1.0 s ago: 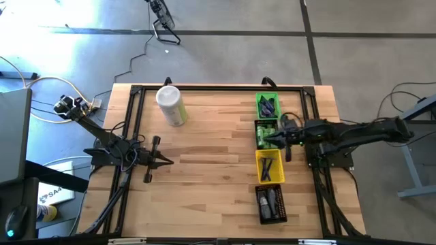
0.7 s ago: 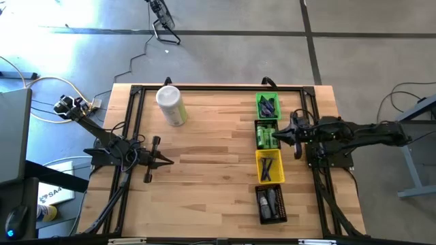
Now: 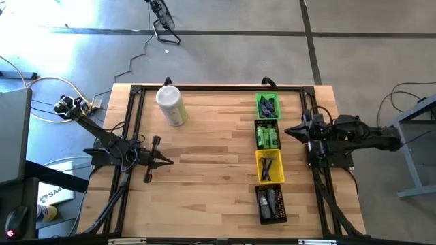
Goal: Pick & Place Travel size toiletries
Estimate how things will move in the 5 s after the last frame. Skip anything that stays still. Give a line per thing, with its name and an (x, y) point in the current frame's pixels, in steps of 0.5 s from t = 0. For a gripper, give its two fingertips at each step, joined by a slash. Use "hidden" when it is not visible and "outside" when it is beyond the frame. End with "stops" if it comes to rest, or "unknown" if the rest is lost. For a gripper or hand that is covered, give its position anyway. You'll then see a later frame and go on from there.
robot's left gripper: (174, 163)/(174, 163) (174, 163)/(174, 163) (174, 162)/(174, 162) (175, 162)/(174, 162) (175, 161)/(175, 161) (178, 151)/(178, 151) (177, 145)/(177, 145) (164, 140)/(164, 140) (169, 142)/(169, 142) (172, 145)/(172, 146) (172, 146)/(172, 146)
robot's right gripper: (284, 131)/(284, 131) (291, 128)/(291, 128) (286, 132)/(286, 132) (276, 143)/(276, 143) stops

